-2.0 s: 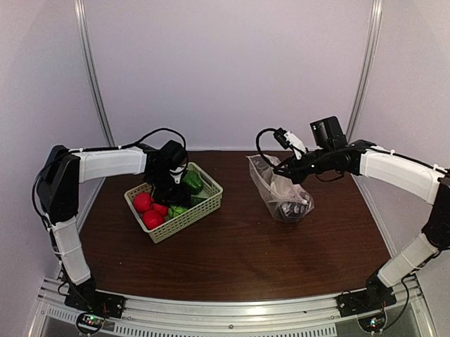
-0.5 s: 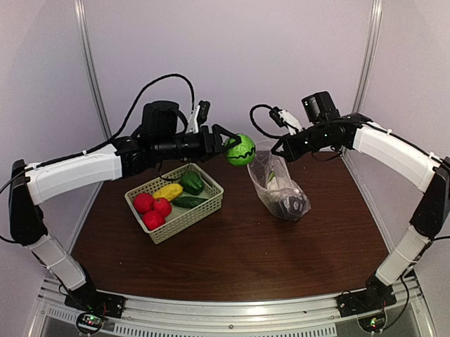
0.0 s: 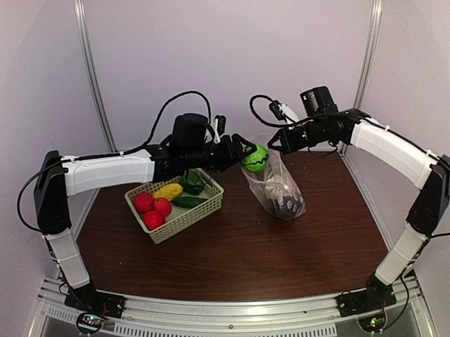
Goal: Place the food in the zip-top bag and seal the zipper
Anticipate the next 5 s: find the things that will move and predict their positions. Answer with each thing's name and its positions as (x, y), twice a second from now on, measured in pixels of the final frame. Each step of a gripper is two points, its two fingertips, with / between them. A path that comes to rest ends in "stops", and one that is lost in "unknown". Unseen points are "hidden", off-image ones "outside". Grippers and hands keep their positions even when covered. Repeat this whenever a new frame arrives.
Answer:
clear zip-top bag: (274, 182) (273, 181) (271, 181) (270, 180) (287, 157) (297, 157) (305, 171) (301, 176) stops
small green toy watermelon: (255, 158) (260, 157) (260, 161) (264, 190) (281, 174) (294, 171) (304, 180) (298, 187) stops
red toy fruit: (162, 207) (162, 207) (162, 207) (162, 207) (162, 207) (162, 207) (162, 207) (162, 207) (162, 208) (165, 203) (201, 170)
pale green-white toy cabbage: (275, 187) (274, 187) (273, 187) (271, 187) (270, 179) (280, 177) (295, 183) stops
dark purple toy eggplant: (288, 206) (286, 206) (285, 206) (284, 207) (294, 192) (307, 185) (316, 194) (313, 197) stops
robot's left gripper: (242, 157)/(255, 148) (248, 156)/(262, 148) (247, 159)/(264, 151) (246, 156)/(269, 147) (192, 115)/(219, 109) (170, 170)/(190, 172) (160, 188)/(181, 193) (155, 200)/(177, 206) (154, 206)/(170, 211) (154, 204)/(169, 209) (191, 170)/(207, 174)
robot's right gripper: (270, 146)/(270, 146) (270, 144)/(271, 144) (269, 144)/(270, 144) (271, 142)/(271, 142) (295, 113)/(296, 113) (310, 114)/(311, 114) (307, 139)/(307, 139) (300, 146)/(300, 146) stops

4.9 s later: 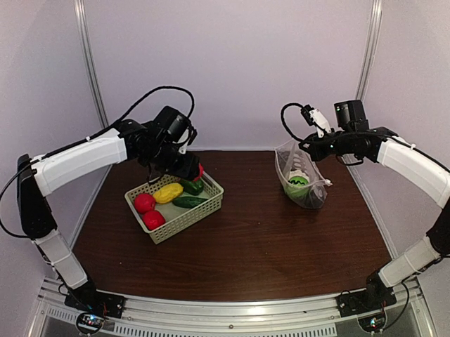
clear zip-top bag: (300, 176) (300, 176) (300, 177) (298, 178) (297, 178) (294, 174) (291, 173) (283, 169) (294, 161) (307, 169) (310, 176)
small green toy watermelon: (298, 187) (298, 187) (295, 187) (293, 188) (290, 188) (287, 189) (285, 187) (278, 176) (297, 171) (310, 177) (316, 180)
red toy fruit: (193, 171) (262, 155) (286, 161) (288, 172) (289, 176) (281, 177) (282, 173) (285, 159) (298, 152) (306, 161) (305, 168)
pale green-white toy cabbage: (297, 181) (297, 181) (297, 183) (295, 185) (294, 187) (290, 189) (283, 189) (263, 186) (280, 180) (299, 185) (304, 187)
dark purple toy eggplant: (313, 197) (313, 197) (311, 199) (310, 200) (309, 201) (305, 204) (299, 203) (281, 200) (297, 193) (317, 196) (325, 199)
robot's left gripper: (182, 170)/(199, 174) (254, 159)/(267, 158) (284, 161)/(295, 158) (280, 174)/(293, 169) (278, 173)/(300, 166) (259, 165)/(281, 162) (272, 179)/(272, 179) (280, 137)/(280, 137) (272, 144)/(276, 144) (246, 167)/(270, 170) (171, 184)/(193, 190)
robot's right gripper: (300, 146)/(300, 146) (300, 146)/(300, 146) (298, 145)/(298, 145) (297, 145)/(297, 145) (297, 142)/(298, 142) (299, 137)/(300, 137) (299, 140)/(299, 140) (311, 119)/(311, 119) (317, 119)/(317, 119) (318, 134)/(318, 134) (310, 142)/(310, 142)

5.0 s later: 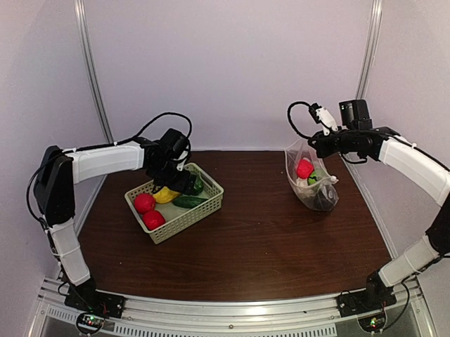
clear zip-top bag: (310, 177) (309, 177) (309, 177) (309, 177) (303, 176) (297, 176) (292, 176) stops
small green toy watermelon: (316, 180) (314, 179) (314, 179) (314, 179) (308, 180) (302, 181) (296, 182) stops
red toy fruit: (304, 168) (303, 169) (303, 169) (303, 169) (296, 169) (289, 169) (283, 169) stops
dark green toy cucumber: (189, 202) (189, 202) (191, 200) (193, 195) (220, 171) (247, 147) (273, 125) (286, 130) (283, 191) (283, 193) (283, 195)
pale green-white toy cabbage: (304, 187) (304, 187) (304, 187) (304, 187) (296, 189) (289, 191) (282, 193) stops
dark purple toy eggplant: (325, 199) (324, 199) (324, 199) (324, 199) (316, 201) (308, 203) (301, 204) stops
robot's left gripper: (171, 184)/(193, 191) (186, 186)/(193, 199) (189, 197)/(193, 209) (186, 193)/(191, 204) (187, 170)/(194, 179) (232, 142)/(239, 144) (273, 134)/(281, 137) (284, 137)/(293, 139) (277, 143)/(294, 145) (227, 107)/(251, 109) (153, 189)/(175, 190)
robot's right gripper: (310, 142)/(310, 142) (309, 143)/(310, 142) (309, 143)/(309, 143) (309, 143)/(309, 143) (309, 143)/(309, 143) (306, 139)/(306, 139) (296, 135)/(296, 135) (294, 135)/(294, 135) (294, 135)/(294, 135) (295, 135)/(295, 135) (296, 139)/(297, 139)

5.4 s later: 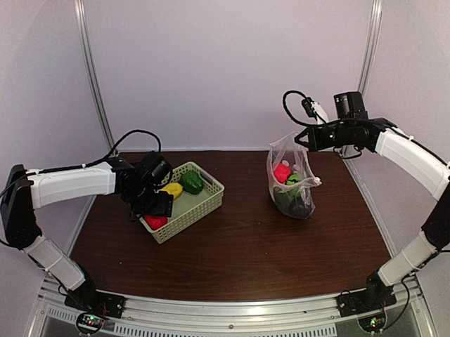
clear zip-top bag: (291, 178) (291, 178) (291, 178) (291, 178) (292, 178) (293, 178) (293, 178) (299, 168) (314, 142) (320, 165) (317, 174)
small green toy watermelon: (295, 184) (295, 184) (295, 184) (295, 184) (296, 184) (296, 184) (295, 183) (303, 180) (318, 158) (324, 170) (320, 177)
red toy fruit: (282, 173) (282, 173) (282, 173) (282, 173) (283, 173) (284, 173) (284, 172) (288, 166) (297, 141) (304, 168) (303, 176)
red toy fruit: (156, 220) (157, 219) (160, 218) (181, 188) (227, 148) (273, 146) (290, 157) (296, 164) (313, 143) (313, 170) (310, 181)
dark green toy cucumber: (283, 197) (283, 197) (283, 197) (284, 197) (284, 197) (285, 197) (285, 196) (291, 189) (313, 163) (318, 186) (317, 194)
pale green-white toy cabbage: (283, 194) (283, 194) (283, 194) (283, 194) (283, 194) (284, 194) (283, 194) (284, 185) (292, 159) (305, 179) (306, 186)
dark purple toy eggplant: (300, 207) (300, 207) (300, 207) (300, 207) (301, 207) (301, 207) (301, 206) (306, 200) (323, 170) (328, 190) (327, 196)
robot's left gripper: (147, 210)/(170, 211) (146, 214)/(168, 216) (153, 213)/(169, 216) (165, 180)/(182, 180) (222, 140)/(235, 138) (276, 142)/(287, 141) (281, 155)/(296, 151) (276, 152)/(297, 149) (190, 143)/(216, 144) (157, 180)/(182, 189) (133, 191)/(158, 199)
robot's right gripper: (297, 140)/(297, 140) (297, 141)/(297, 141) (297, 141)/(297, 141) (297, 141)/(297, 141) (299, 140)/(299, 140) (299, 140)/(299, 140) (298, 140)/(299, 140) (299, 140)/(299, 140) (323, 93)/(323, 93) (327, 134)/(327, 134) (319, 143)/(320, 142)

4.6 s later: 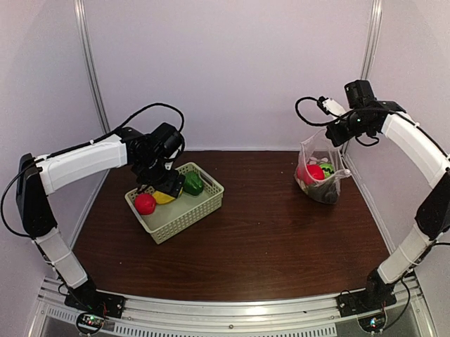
clear zip-top bag: (321, 169) (316, 175) (315, 176) (315, 176) (314, 177) (308, 177) (302, 178) (296, 179) (295, 179) (295, 178) (295, 174)
small green toy watermelon: (325, 172) (319, 178) (319, 178) (318, 178) (317, 179) (312, 181) (305, 184) (300, 188) (298, 190) (298, 190) (300, 185)
red toy fruit: (304, 173) (303, 176) (304, 177) (304, 177) (303, 177) (296, 180) (289, 181) (282, 183) (281, 184) (281, 184) (279, 180)
red toy fruit: (313, 175) (309, 182) (308, 183) (308, 183) (307, 183) (300, 181) (293, 181) (287, 182) (285, 182) (285, 183) (286, 178)
red toy fruit: (145, 204) (145, 204) (145, 204) (147, 200) (153, 188) (216, 161) (263, 153) (290, 165) (293, 179) (292, 181) (299, 179)
dark green toy cucumber: (319, 190) (316, 194) (316, 195) (315, 195) (314, 195) (308, 196) (301, 197) (294, 198) (292, 199) (292, 199) (293, 194)
pale green-white toy cabbage: (307, 183) (306, 187) (306, 187) (306, 188) (305, 188) (301, 191) (295, 193) (289, 195) (287, 196) (287, 196) (283, 194)
dark purple toy eggplant: (328, 194) (326, 197) (326, 197) (325, 197) (325, 197) (321, 200) (315, 203) (307, 205) stops
robot's left gripper: (153, 183)/(178, 192) (132, 192)/(156, 201) (135, 198)/(155, 206) (136, 201)/(154, 209) (141, 189)/(159, 196) (214, 160)/(230, 164) (274, 140)/(288, 139) (291, 162)/(307, 161) (285, 155)/(308, 154) (269, 163)/(283, 162) (276, 144)/(276, 144)
robot's right gripper: (327, 136)/(328, 135) (318, 144)/(318, 144) (315, 147)/(316, 147) (315, 147)/(315, 147) (314, 148)/(314, 148) (309, 145)/(309, 145) (303, 141)/(303, 141) (299, 139)/(299, 139) (299, 139)/(299, 139) (298, 139)/(298, 139) (301, 124)/(301, 124)

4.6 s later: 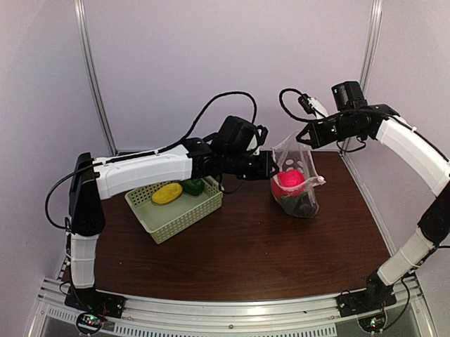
clear zip-top bag: (295, 178) (296, 173) (297, 169) (296, 162) (285, 166) (267, 189) (269, 205) (278, 216) (282, 214) (287, 202) (294, 195)
small green toy watermelon: (298, 190) (300, 183) (302, 176) (300, 169) (289, 173) (276, 190) (272, 198) (275, 204) (279, 204) (285, 197) (293, 195)
red toy fruit: (281, 185) (279, 178) (277, 172) (277, 163) (272, 163) (255, 183) (251, 200) (257, 212) (260, 216) (264, 209) (271, 208)
red toy fruit: (285, 183) (287, 176) (289, 169) (288, 160) (276, 162) (256, 187) (254, 210) (269, 228) (277, 229) (277, 214) (285, 209)
red toy fruit: (292, 182) (302, 177) (312, 173) (312, 173) (291, 187) (271, 207) (280, 216) (298, 221) (303, 221) (303, 211) (310, 210)
dark green toy cucumber: (292, 199) (293, 192) (295, 185) (291, 179) (274, 182) (256, 201) (264, 218) (282, 229) (289, 229) (288, 221) (292, 219)
pale green-white toy cabbage: (287, 196) (282, 193) (276, 190) (278, 183) (284, 180) (282, 189) (275, 189) (264, 192) (258, 197) (261, 202) (266, 206)
dark purple toy eggplant: (305, 206) (305, 203) (306, 200) (302, 196) (294, 198) (290, 209) (289, 201) (285, 194) (287, 195) (295, 199) (300, 203)
robot's left gripper: (272, 170)/(278, 170) (275, 117)/(275, 117) (285, 118)/(285, 118) (286, 130)/(286, 130) (263, 139)/(263, 139) (229, 163)/(244, 160) (179, 136)/(204, 133) (185, 153)/(207, 154) (211, 174)/(229, 178) (207, 168)/(225, 172) (183, 178)/(207, 185)
robot's right gripper: (298, 139)/(298, 139) (309, 106)/(309, 106) (309, 117)/(309, 116) (313, 118)/(313, 118) (301, 135)/(301, 135) (263, 157)/(263, 157) (249, 196)/(249, 196) (291, 236)/(291, 236) (299, 231)/(299, 231) (295, 162)/(295, 162) (303, 149)/(303, 149)

